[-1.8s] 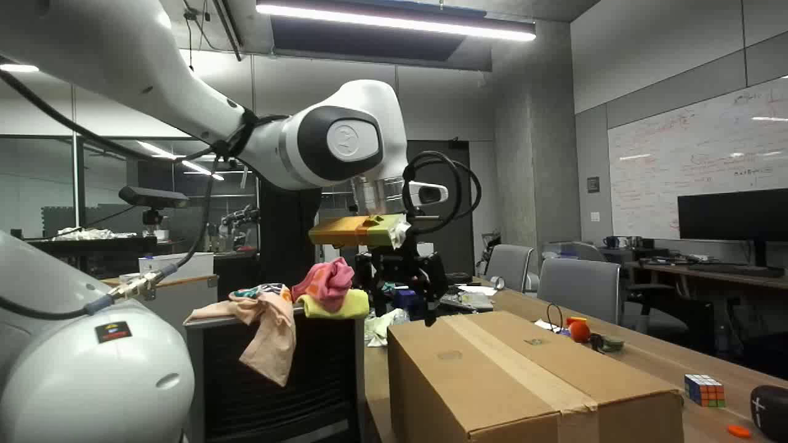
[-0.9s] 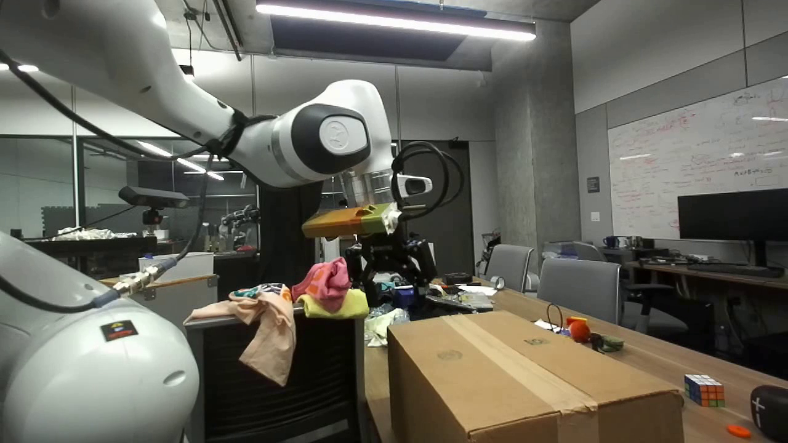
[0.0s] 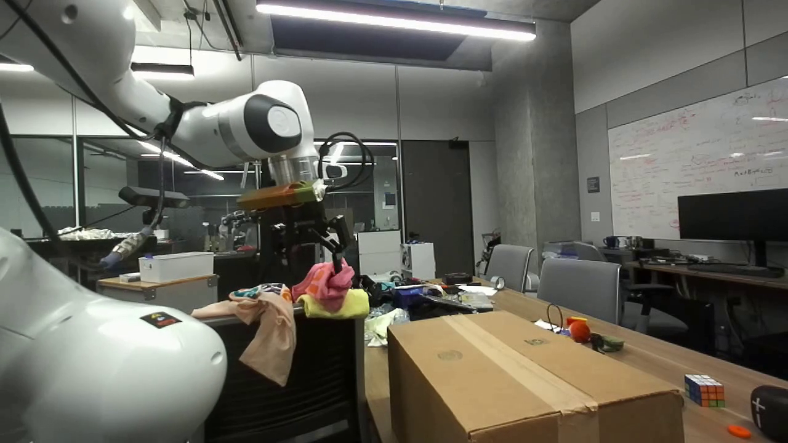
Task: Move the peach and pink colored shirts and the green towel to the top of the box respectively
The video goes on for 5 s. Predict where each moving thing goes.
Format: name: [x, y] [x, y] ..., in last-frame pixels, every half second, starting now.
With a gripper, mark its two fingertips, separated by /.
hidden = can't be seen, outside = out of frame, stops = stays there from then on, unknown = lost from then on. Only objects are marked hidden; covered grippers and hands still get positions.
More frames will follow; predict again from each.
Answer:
peach shirt: [261, 326] [261, 326] [261, 326] [261, 326] [261, 326] [261, 326] [261, 327] [261, 328] [260, 329] [259, 320] [255, 298]
gripper: [340, 271]/[299, 276] [302, 268]/[262, 272] [285, 277]/[245, 283] [263, 282]/[226, 285] [250, 288]/[213, 290] [250, 295]/[214, 298] [261, 300]/[225, 309] [261, 305]/[236, 313] [252, 304]/[248, 306] [252, 286]/[249, 288] [249, 247]/[246, 248]

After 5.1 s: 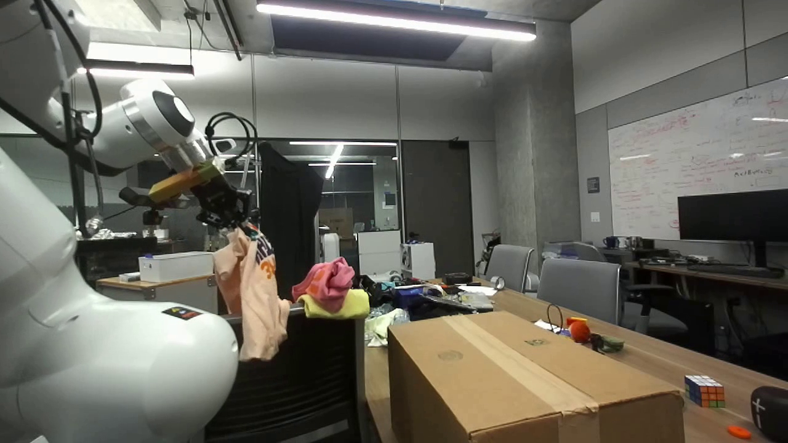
peach shirt: [254, 290] [264, 249] [297, 226] [331, 204] [371, 190] [427, 196] [478, 196] [503, 222] [505, 315] [504, 361] [504, 361]
gripper: [249, 234]/[246, 235] [262, 180]/[259, 181] [271, 140]/[268, 142] [306, 118]/[304, 120] [362, 109]/[359, 112] [419, 111]/[416, 114] [461, 106]/[458, 110] [481, 100]/[478, 105] [492, 84]/[475, 112] [464, 100]/[436, 133] [395, 146]/[362, 166]

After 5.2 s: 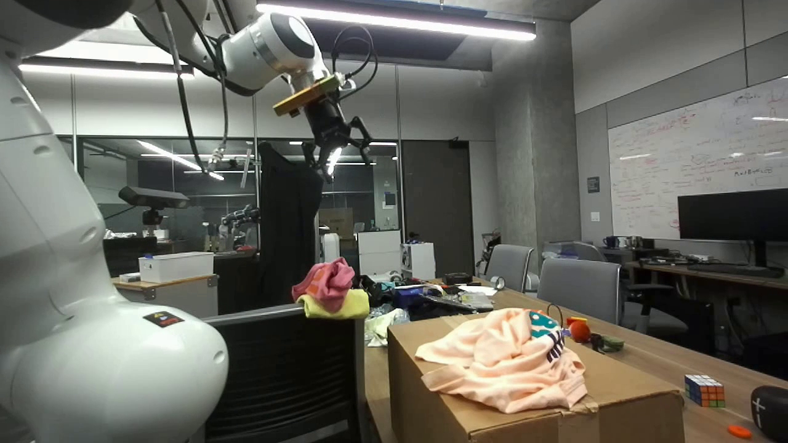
pink shirt: [325, 283] [325, 283] [325, 283] [326, 284] [326, 284] [326, 284] [326, 285] [327, 280] [329, 268] [331, 257] [345, 243]
gripper: [370, 165]/[335, 182] [345, 201]/[312, 216] [347, 221]/[316, 235] [341, 239]/[310, 251] [342, 254]/[311, 265] [347, 264]/[316, 274] [347, 269]/[321, 278] [340, 275]/[332, 277] [338, 264]/[335, 265] [341, 238]/[338, 239] [341, 200]/[337, 202]

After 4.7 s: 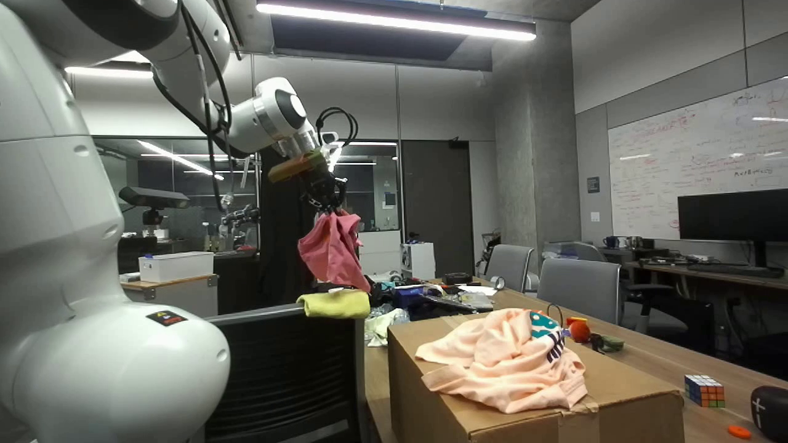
pink shirt: [332, 251] [356, 236] [380, 221] [405, 206] [442, 196] [474, 302] [480, 331] stops
gripper: [341, 219]/[338, 221] [344, 193]/[341, 195] [375, 177]/[372, 179] [415, 167]/[412, 169] [447, 156]/[444, 158] [469, 139]/[458, 149] [458, 141]/[434, 162] [387, 181]/[358, 194] [346, 214]/[312, 225] [339, 241]/[305, 252] [339, 257]/[306, 267]

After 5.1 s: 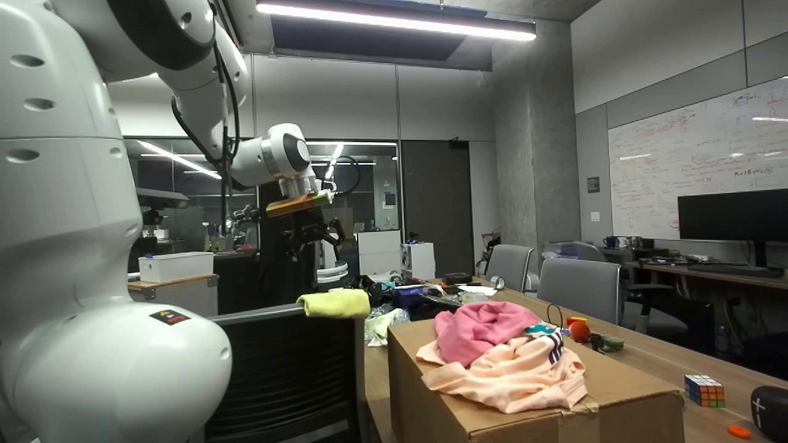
yellow-green towel: [335, 304] [335, 304] [335, 304] [335, 304] [336, 304] [335, 302] [336, 295] [338, 267] [358, 246] [415, 235] [444, 263]
gripper: [338, 259]/[305, 268] [332, 274]/[299, 281] [327, 288]/[295, 294] [329, 296]/[296, 302] [330, 298]/[299, 303] [325, 299]/[312, 301] [325, 293]/[321, 294] [334, 250]/[331, 252] [353, 230]/[350, 231] [407, 217]/[404, 219] [457, 207]/[454, 208]

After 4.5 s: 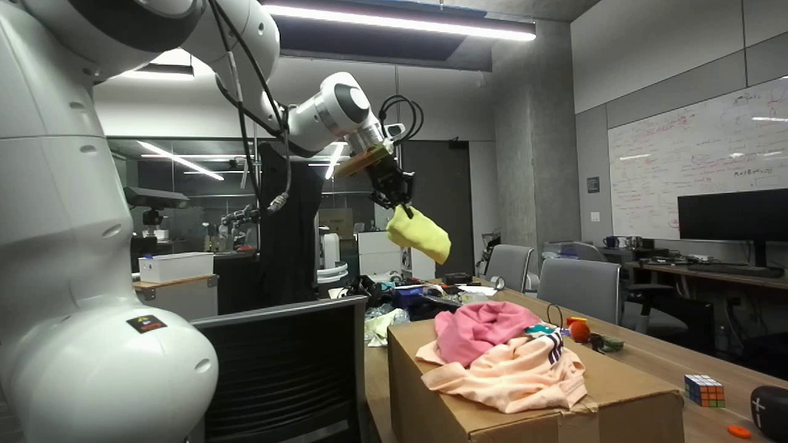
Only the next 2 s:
yellow-green towel: [419, 234] [446, 266] [473, 297] [454, 322] [452, 324]
gripper: [411, 217]/[408, 218] [459, 206]/[455, 208] [475, 203]/[463, 207] [475, 209]/[448, 219] [435, 244]/[399, 252]

